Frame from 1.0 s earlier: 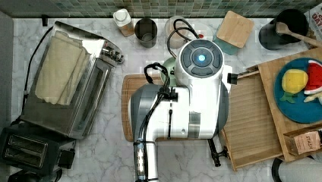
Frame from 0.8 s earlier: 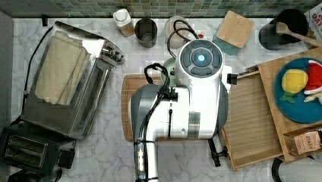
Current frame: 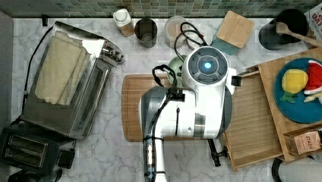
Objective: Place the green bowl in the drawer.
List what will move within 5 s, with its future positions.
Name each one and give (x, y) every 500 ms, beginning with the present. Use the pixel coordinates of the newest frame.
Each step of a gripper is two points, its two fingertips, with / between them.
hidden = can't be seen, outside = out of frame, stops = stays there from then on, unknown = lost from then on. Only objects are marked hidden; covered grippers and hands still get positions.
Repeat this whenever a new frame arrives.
green bowl: (184, 72) (208, 90) (240, 101) (240, 102) (243, 104) (247, 106) (243, 112) (239, 118) stops
gripper: (196, 88)/(192, 84) (219, 104)/(216, 100) (248, 118)/(246, 114) (250, 119)/(248, 115) (254, 117)/(251, 113) (257, 122)/(255, 118) (251, 129)/(249, 125) (247, 132)/(245, 128) (252, 137)/(246, 121) (254, 139)/(246, 119) (255, 138)/(247, 119)

